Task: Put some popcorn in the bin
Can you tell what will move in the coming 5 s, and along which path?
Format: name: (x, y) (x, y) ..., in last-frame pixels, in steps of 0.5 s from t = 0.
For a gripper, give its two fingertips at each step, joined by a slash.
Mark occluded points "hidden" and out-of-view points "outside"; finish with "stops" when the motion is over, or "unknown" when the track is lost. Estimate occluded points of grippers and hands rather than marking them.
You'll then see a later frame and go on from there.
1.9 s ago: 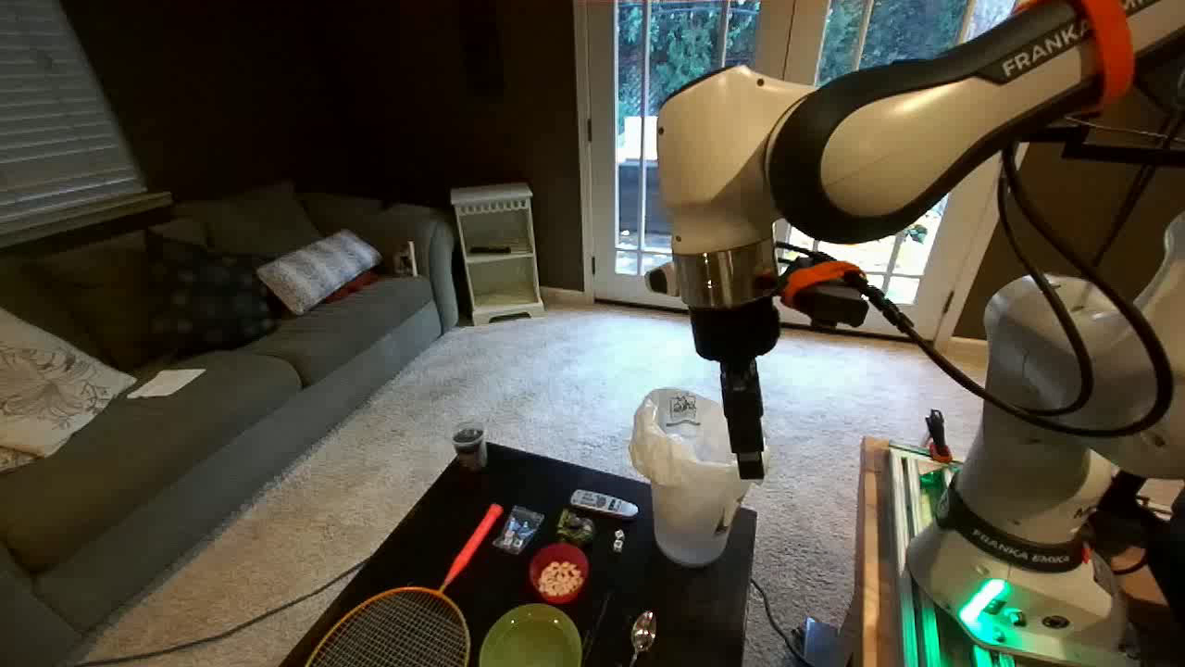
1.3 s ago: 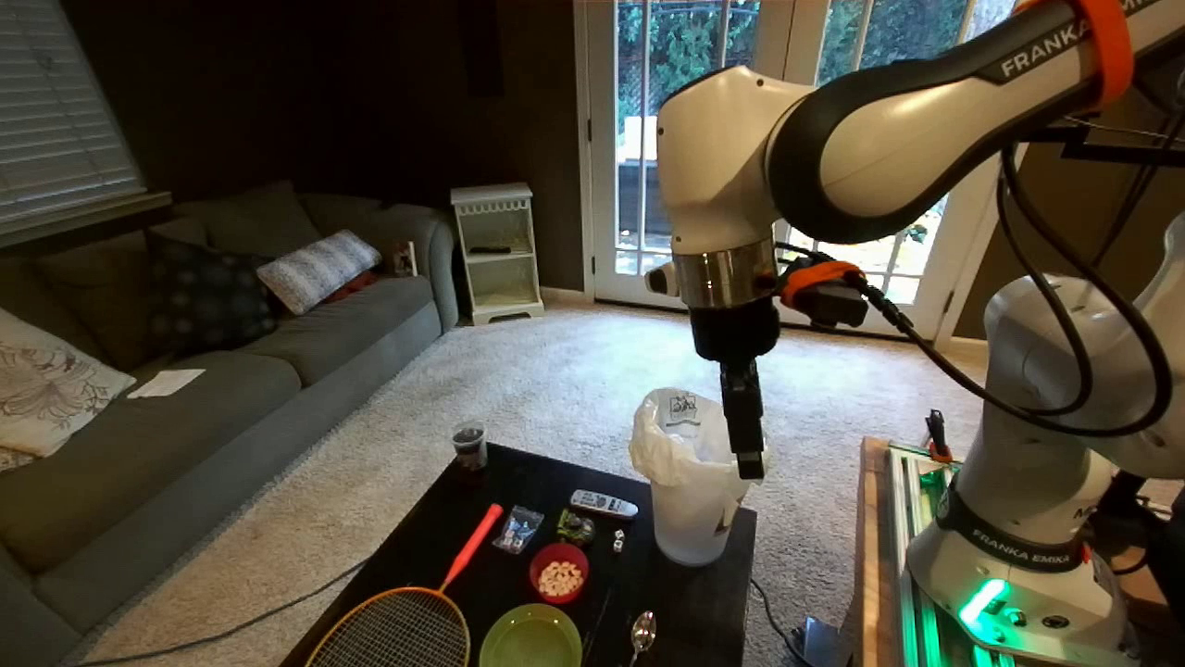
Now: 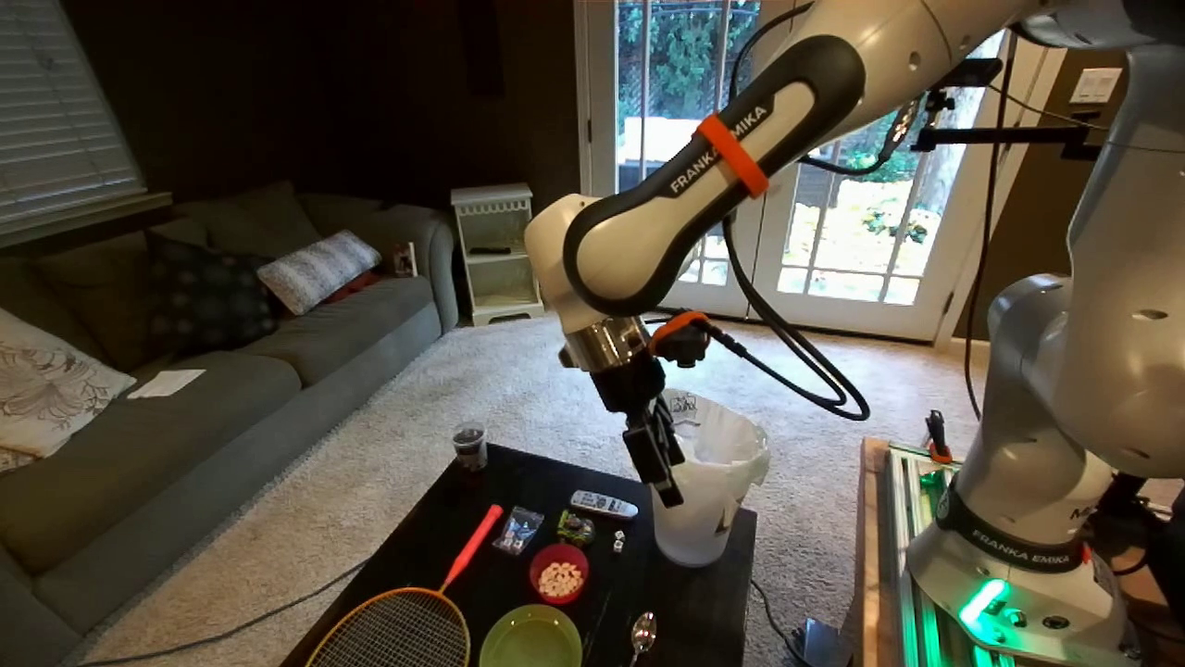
gripper: (677, 460)/(674, 499) (675, 461)/(671, 500) (648, 503)/(638, 551) (636, 565)/(621, 617) (611, 596)/(581, 643) (606, 599)/(574, 645) (594, 561)/(559, 597) (595, 566)/(559, 598) (592, 581)/(556, 613) (594, 571)/(558, 602) (586, 566)/(551, 594)

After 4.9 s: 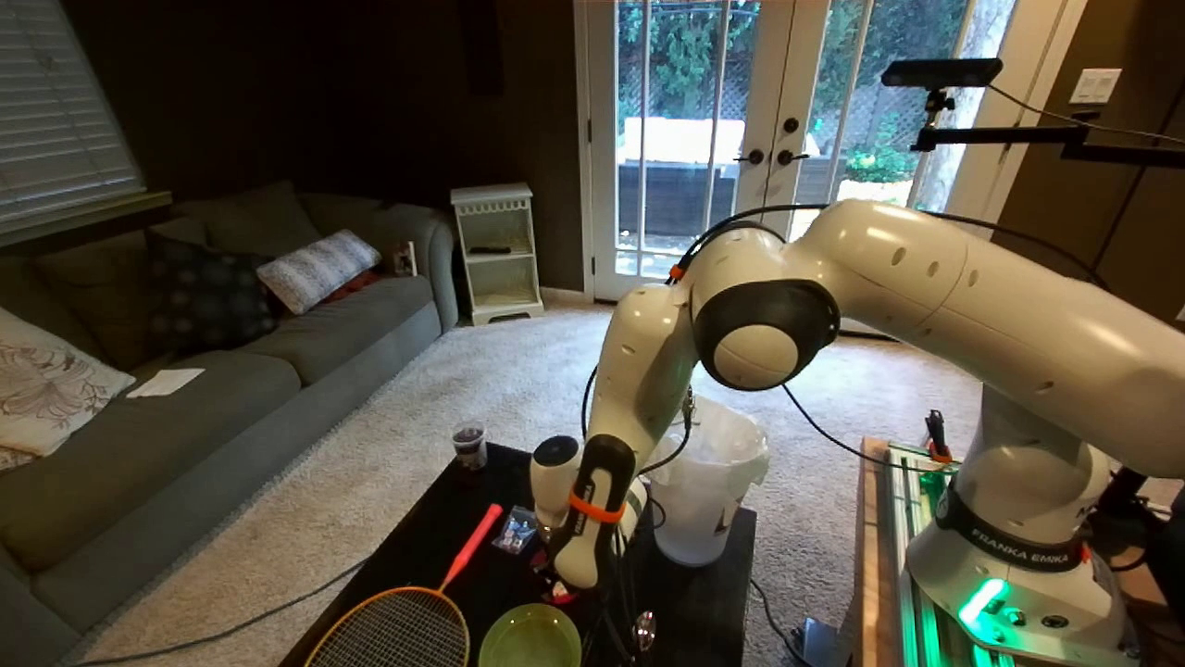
gripper: (588, 566)/(552, 594) (579, 568)/(543, 593) (572, 571)/(542, 590) (569, 561)/(537, 579) (574, 555)/(540, 572) (573, 560)/(547, 573) (572, 563)/(545, 576) (569, 570)/(549, 579) (566, 572)/(550, 580) (557, 576)/(557, 576) (557, 576)/(557, 576)

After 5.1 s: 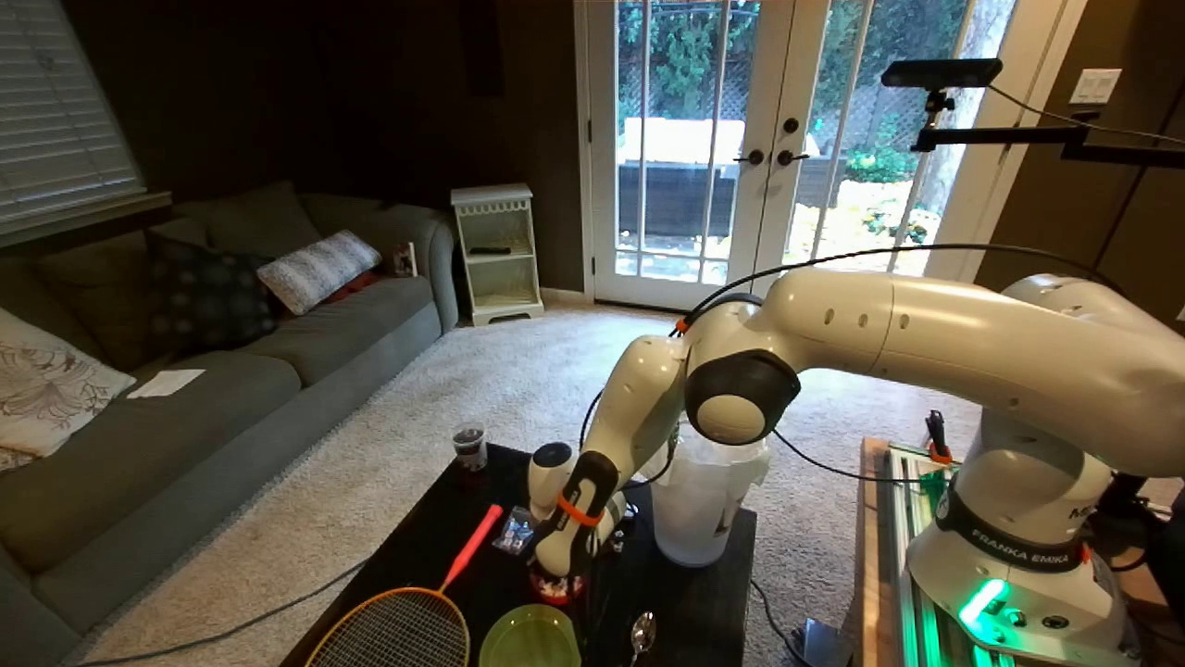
gripper: (557, 576)/(557, 576) (551, 568)/(551, 569) (554, 563)/(547, 566) (558, 559)/(546, 564) (563, 560)/(547, 568) (566, 567)/(550, 575) (566, 571)/(556, 576) (561, 572)/(559, 573) (561, 570)/(559, 571) (555, 557)/(553, 557) (563, 546)/(561, 547)

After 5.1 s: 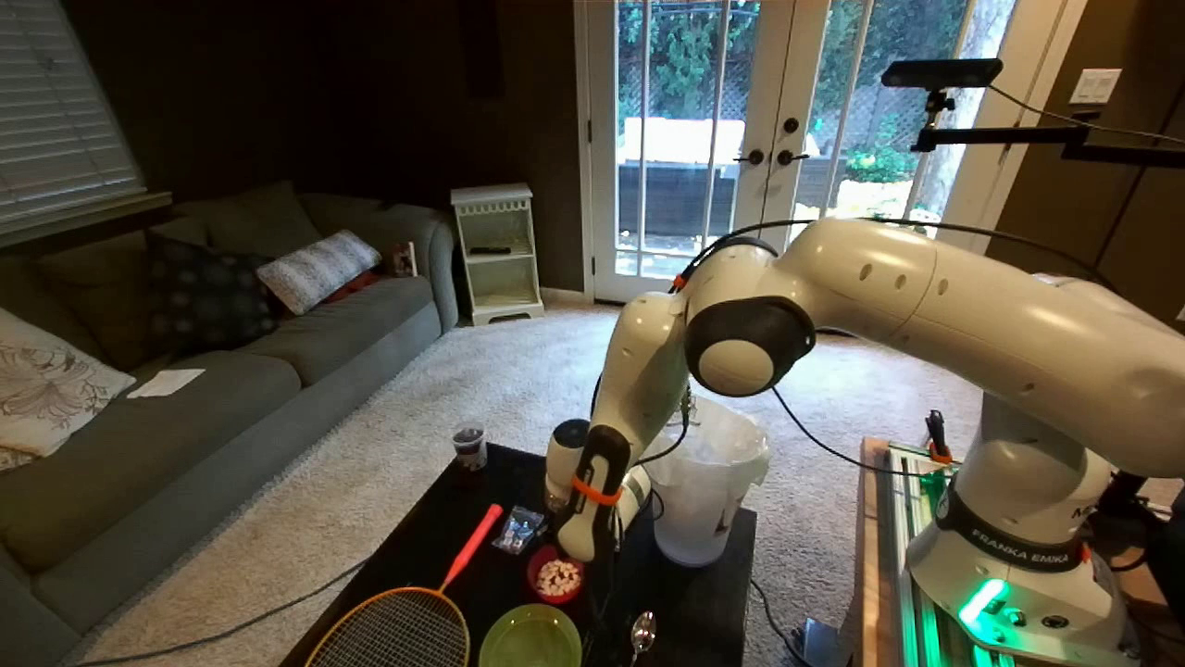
popcorn piece: hidden hidden hidden hidden hidden hidden hidden (624, 406) (628, 398) (648, 391) hidden
gripper: (564, 545)/(563, 545) (575, 520)/(573, 521) (572, 535)/(570, 536) (578, 561)/(576, 562) (583, 541)/(581, 542) (572, 553)/(571, 555) (552, 507)/(550, 508) (623, 429)/(622, 430) (645, 413)/(643, 414) (670, 406)/(668, 407) (687, 406)/(685, 406)

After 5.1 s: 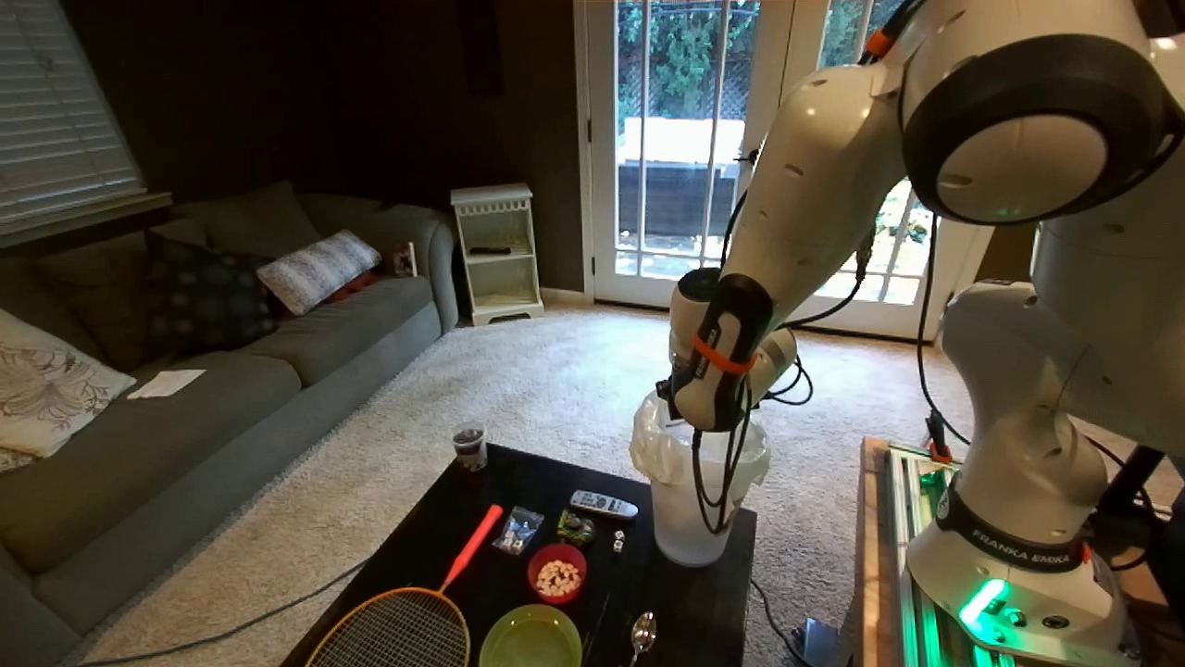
gripper: (689, 405)/(687, 405) (697, 405)/(691, 406) (709, 403)/(677, 405) (717, 401)/(673, 403) (709, 403)/(689, 404) (702, 404)/(696, 404) (712, 402)/(682, 403) (719, 399)/(674, 401) (683, 393)/(639, 403) (649, 412)/(611, 435) (625, 441)/(599, 477)

